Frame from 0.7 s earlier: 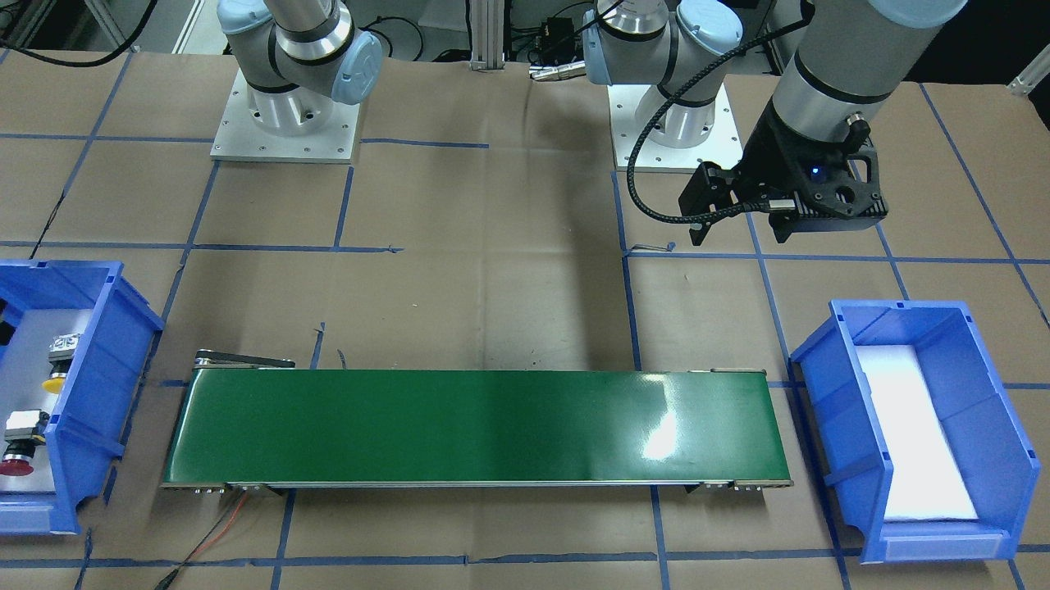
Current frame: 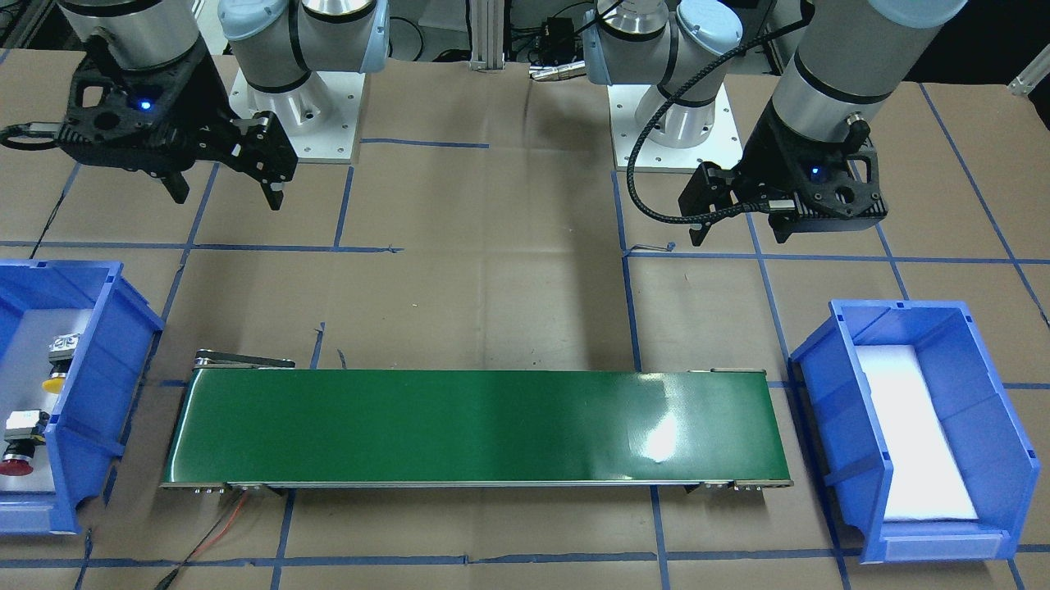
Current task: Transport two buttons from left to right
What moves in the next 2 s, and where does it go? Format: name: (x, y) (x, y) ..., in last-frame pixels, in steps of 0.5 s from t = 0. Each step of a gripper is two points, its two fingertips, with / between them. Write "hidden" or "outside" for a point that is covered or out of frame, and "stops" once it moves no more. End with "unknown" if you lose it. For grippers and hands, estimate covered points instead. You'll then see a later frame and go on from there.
robot's right gripper: (273, 205)/(187, 199) (327, 199)/(245, 194) stops

